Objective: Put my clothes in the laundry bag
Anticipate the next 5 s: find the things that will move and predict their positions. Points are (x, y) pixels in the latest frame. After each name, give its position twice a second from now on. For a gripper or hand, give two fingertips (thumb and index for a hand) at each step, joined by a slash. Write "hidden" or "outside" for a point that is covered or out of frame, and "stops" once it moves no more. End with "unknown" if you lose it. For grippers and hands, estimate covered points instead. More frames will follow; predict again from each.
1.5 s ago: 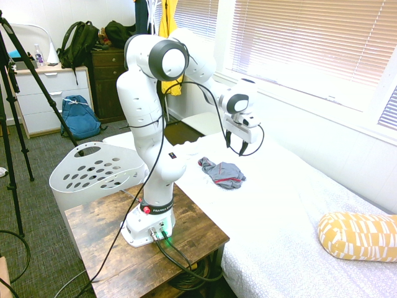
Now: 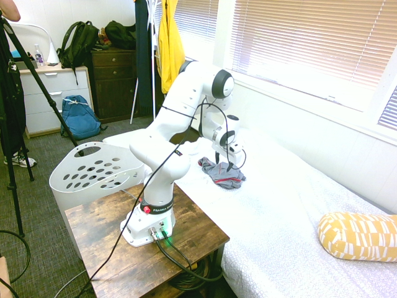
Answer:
gray garment with red trim: (223, 174) (223, 174) (223, 174) (223, 174) (223, 173) (216, 159) (205, 137) (194, 115) (165, 102) (136, 116) (116, 143)
robot gripper: (217, 165)/(228, 171) (217, 169)/(227, 175) (218, 174)/(225, 179) (218, 178)/(224, 182) (221, 177)/(224, 180) (215, 156)/(218, 158) (204, 122)/(207, 123) (193, 87)/(197, 89) (164, 68)/(168, 69) (135, 77)/(138, 78) (115, 100)/(119, 101)
human hand: outside outside outside outside outside outside outside (35, 68)/(38, 73) (23, 72)/(26, 75) (16, 73)/(18, 77) (17, 74)/(18, 78)

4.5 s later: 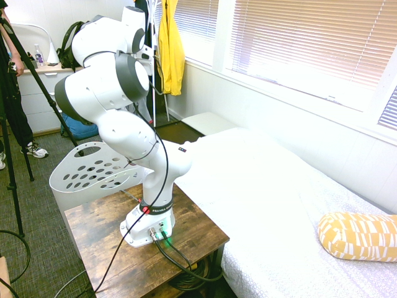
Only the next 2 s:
gray garment with red trim: (135, 117) (115, 145) (115, 160) hidden hidden
robot gripper: (133, 78)/(136, 79) (114, 101)/(117, 103) (113, 118)/(117, 119) (113, 122)/(125, 125) (112, 121)/(130, 125)

